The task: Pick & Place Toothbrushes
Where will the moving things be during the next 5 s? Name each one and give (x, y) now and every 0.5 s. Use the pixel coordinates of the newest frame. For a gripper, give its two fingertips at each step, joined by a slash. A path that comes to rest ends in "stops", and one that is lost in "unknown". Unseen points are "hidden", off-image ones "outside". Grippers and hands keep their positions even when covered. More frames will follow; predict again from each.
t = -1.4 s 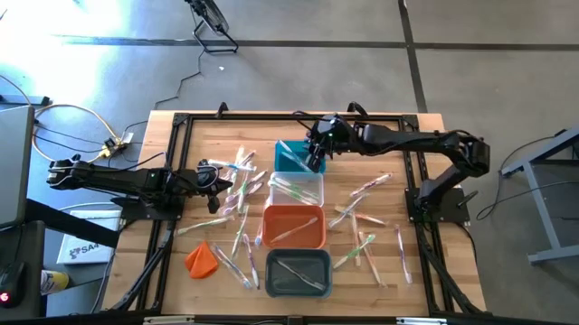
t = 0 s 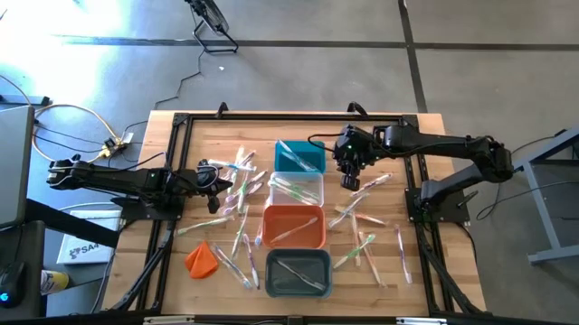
wrapped purple toothbrush: (371, 184) (371, 184) (371, 184) (371, 184) (371, 184) (371, 184) (371, 185) (370, 186) (368, 188) (367, 185) (360, 173)
robot's right gripper: (338, 169)/(338, 166) (346, 173)/(347, 169) (362, 177)/(362, 174) (373, 184)/(373, 180) (373, 186)/(373, 183) (373, 192)/(372, 181) (373, 191)/(372, 180) (372, 193)/(370, 183) (371, 192)/(371, 187) (371, 189)/(371, 187) (366, 171)/(366, 171)

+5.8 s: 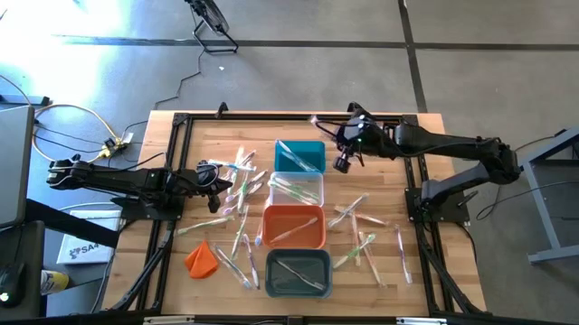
wrapped purple toothbrush: (329, 136) (320, 130) (318, 129) (314, 156) (303, 180) (289, 201) (288, 229) (293, 249) (294, 261) (293, 268) (294, 270)
robot's right gripper: (332, 139)/(332, 139) (322, 132)/(322, 132) (318, 134)/(318, 134) (315, 161)/(315, 161) (306, 189)/(306, 189) (291, 208)/(291, 208) (298, 241)/(298, 241) (312, 252)/(312, 252) (304, 269)/(304, 268) (302, 273)/(302, 272) (302, 275)/(302, 275)

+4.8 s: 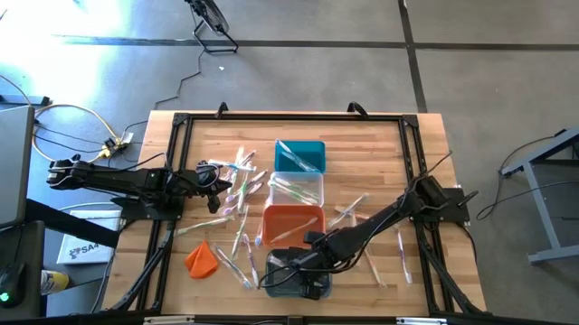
robot's right gripper: (302, 272)/(302, 272) (301, 273)/(301, 273) (302, 279)/(303, 272) (305, 276)/(305, 274) (307, 251)/(307, 251) (330, 231)/(330, 231) (362, 235)/(362, 235) (363, 241)/(363, 241) (359, 245)/(359, 245) (353, 235)/(353, 234) (355, 232)/(355, 232)

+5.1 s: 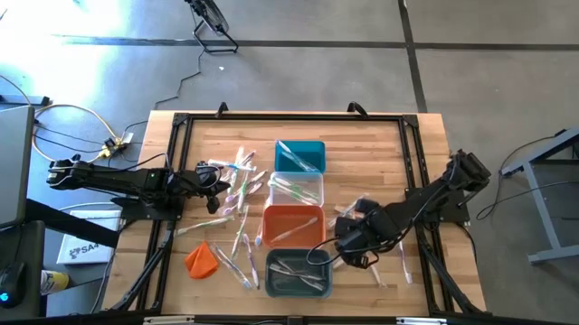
wrapped orange toothbrush: (356, 238) (356, 238) (356, 238) (356, 238) (356, 238) (356, 238) (356, 238) (356, 238) (355, 243) (355, 248) (355, 254)
wrapped green toothbrush: (355, 251) (355, 251) (355, 251) (355, 251) (355, 251) (355, 251) (355, 251) (355, 251) (355, 254) (356, 259) (356, 263)
robot's right gripper: (353, 234)/(353, 234) (350, 226)/(350, 225) (344, 216)/(344, 216) (340, 209)/(340, 209) (338, 208)/(338, 203) (337, 216)/(337, 207) (338, 224)/(337, 216) (338, 224)/(337, 217) (338, 221)/(338, 221) (343, 212)/(343, 212) (344, 198)/(344, 198)

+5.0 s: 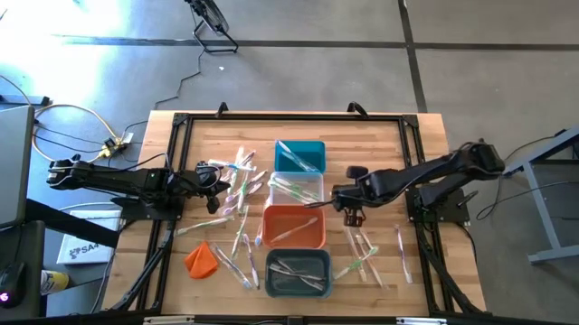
wrapped blue toothbrush: hidden (335, 181) (324, 166) (313, 152) (310, 147) (307, 143) (304, 140) (300, 143) (296, 146) (296, 149) (297, 153)
robot's right gripper: (344, 198)/(344, 198) (325, 176)/(326, 175) (310, 146)/(311, 146) (308, 143)/(309, 142) (303, 143)/(304, 142) (302, 131)/(302, 130) (300, 132)/(301, 132) (276, 138)/(277, 137) (279, 138)/(280, 137) (282, 145)/(282, 145) (285, 148)/(285, 148)

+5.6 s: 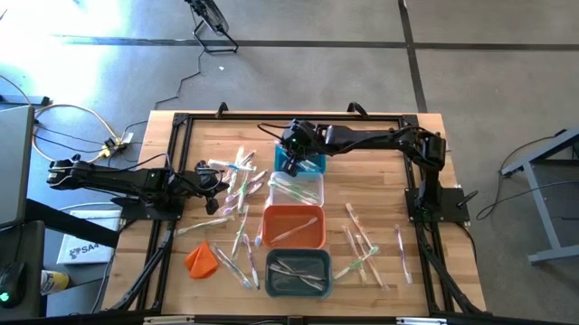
robot's right gripper: (287, 152)/(287, 151) (288, 153)/(289, 151) (287, 155)/(289, 149) (285, 159)/(288, 153) (284, 160)/(286, 153) (281, 164)/(283, 157) (279, 172)/(282, 166) (279, 180)/(281, 173) (288, 192)/(291, 186) (298, 202)/(300, 195) (342, 193)/(346, 187)

